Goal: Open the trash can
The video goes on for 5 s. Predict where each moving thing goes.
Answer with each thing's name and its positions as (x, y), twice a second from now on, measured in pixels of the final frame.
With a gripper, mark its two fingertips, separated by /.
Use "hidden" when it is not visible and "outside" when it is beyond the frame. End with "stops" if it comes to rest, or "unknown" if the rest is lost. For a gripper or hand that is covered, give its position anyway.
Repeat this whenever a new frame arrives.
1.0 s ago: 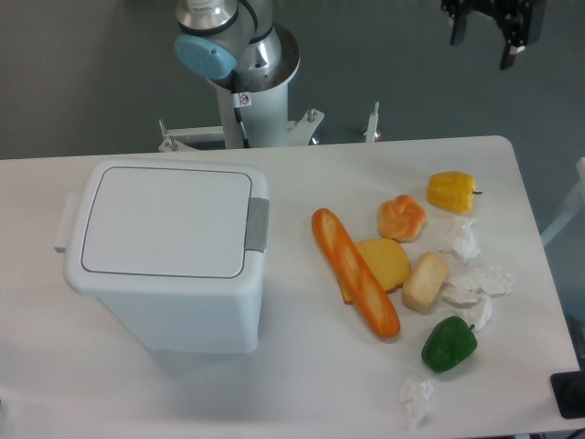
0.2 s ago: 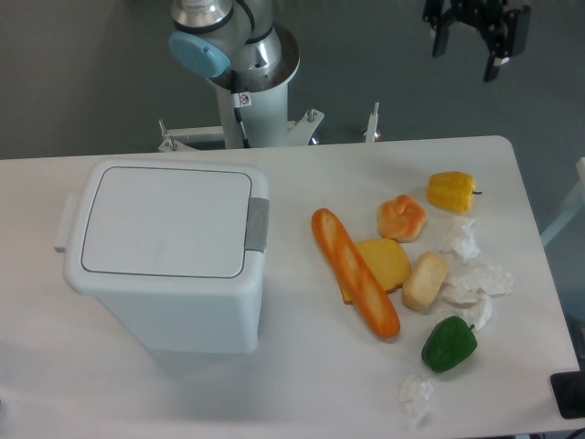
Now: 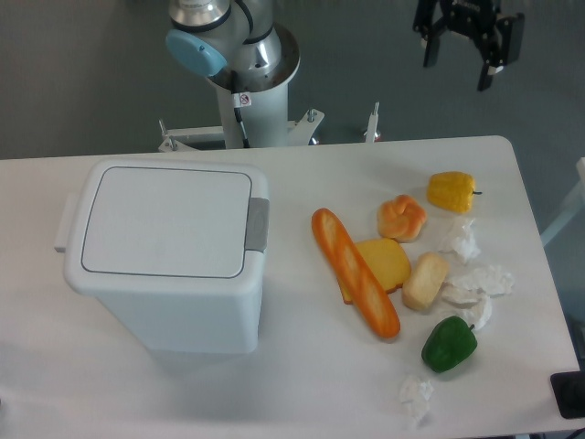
gripper: (483, 88)/(433, 66) (477, 105)/(418, 87) (457, 127)/(391, 114) (435, 155)/(364, 148) (415, 181)/(347, 178) (389, 206)/(323, 205) (371, 215)/(308, 216) (358, 226)/(294, 225) (350, 231)/(287, 230) (344, 234)/(281, 232) (340, 235)/(279, 233)

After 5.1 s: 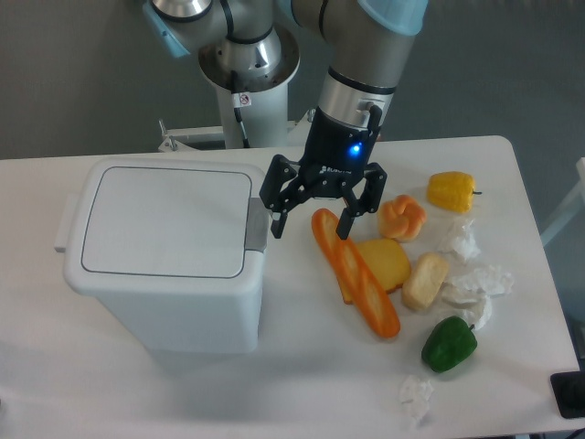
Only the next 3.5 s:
white trash can lid: (166, 221) (166, 221) (166, 221) (166, 221) (157, 213) (115, 176) (98, 177) (80, 178)
gripper: (340, 235)/(279, 233) (335, 236)/(274, 234) (332, 237)/(271, 235) (329, 236)/(269, 234) (329, 236)/(269, 234) (328, 236)/(268, 234) (329, 236)/(269, 234) (363, 229)/(293, 221)

